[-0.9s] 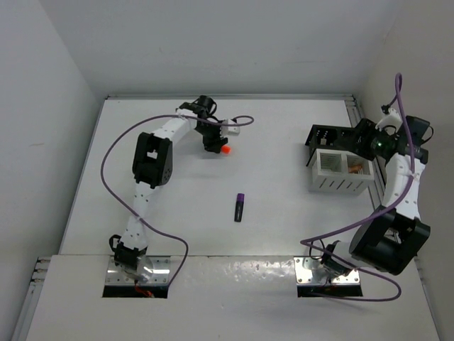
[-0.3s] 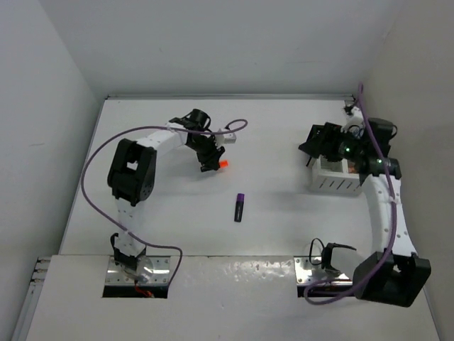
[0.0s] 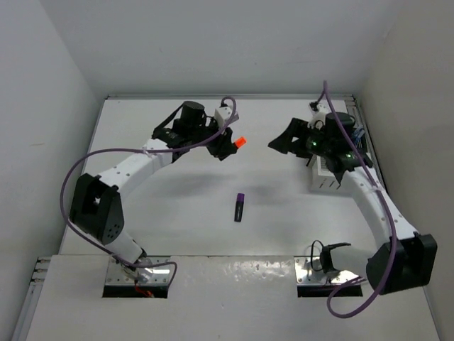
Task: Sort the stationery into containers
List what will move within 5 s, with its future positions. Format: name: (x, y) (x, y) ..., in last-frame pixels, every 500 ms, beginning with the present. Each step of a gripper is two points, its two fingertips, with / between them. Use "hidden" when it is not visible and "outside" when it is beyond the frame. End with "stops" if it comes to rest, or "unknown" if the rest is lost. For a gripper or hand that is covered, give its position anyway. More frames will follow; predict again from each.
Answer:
black highlighter with orange cap: (231, 148) (244, 155) (245, 155) (284, 146) (343, 145) (338, 163) (329, 168) stops
black highlighter with purple cap: (239, 207) (239, 207) (239, 207) (239, 207) (239, 207) (239, 207) (239, 207) (241, 209) (239, 174) (246, 157) (246, 158)
robot's left gripper: (233, 145)/(236, 150) (247, 152)/(250, 157) (249, 151)/(252, 156) (241, 142)/(254, 159) (236, 159)/(249, 178) (221, 187)/(239, 200) (230, 196)/(248, 208) (242, 204)/(247, 207) (233, 169)/(239, 172) (245, 150)/(251, 153) (245, 151)/(251, 154)
robot's right gripper: (270, 144)/(285, 147) (251, 135)/(264, 139) (253, 142)/(253, 142) (294, 130)/(295, 131) (351, 133)/(353, 133) (333, 146)/(350, 148) (332, 146)/(349, 147) (326, 146)/(342, 147) (290, 150)/(304, 152) (257, 132)/(268, 137) (245, 143)/(248, 144)

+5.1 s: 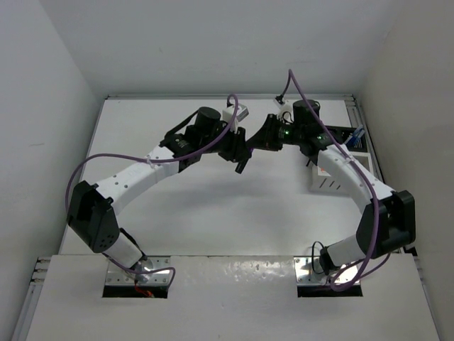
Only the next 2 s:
black highlighter with purple cap: (245, 158) (287, 146) (334, 148) (326, 165) hidden
robot's left gripper: (245, 150)/(250, 154) (212, 136)/(231, 144) (197, 136)/(216, 143) (177, 135)/(197, 139) (132, 117)/(155, 118)
robot's right gripper: (246, 144)/(247, 144) (301, 126)/(303, 127) (342, 133)/(345, 133) (323, 150)/(341, 152) (292, 111)/(314, 105)

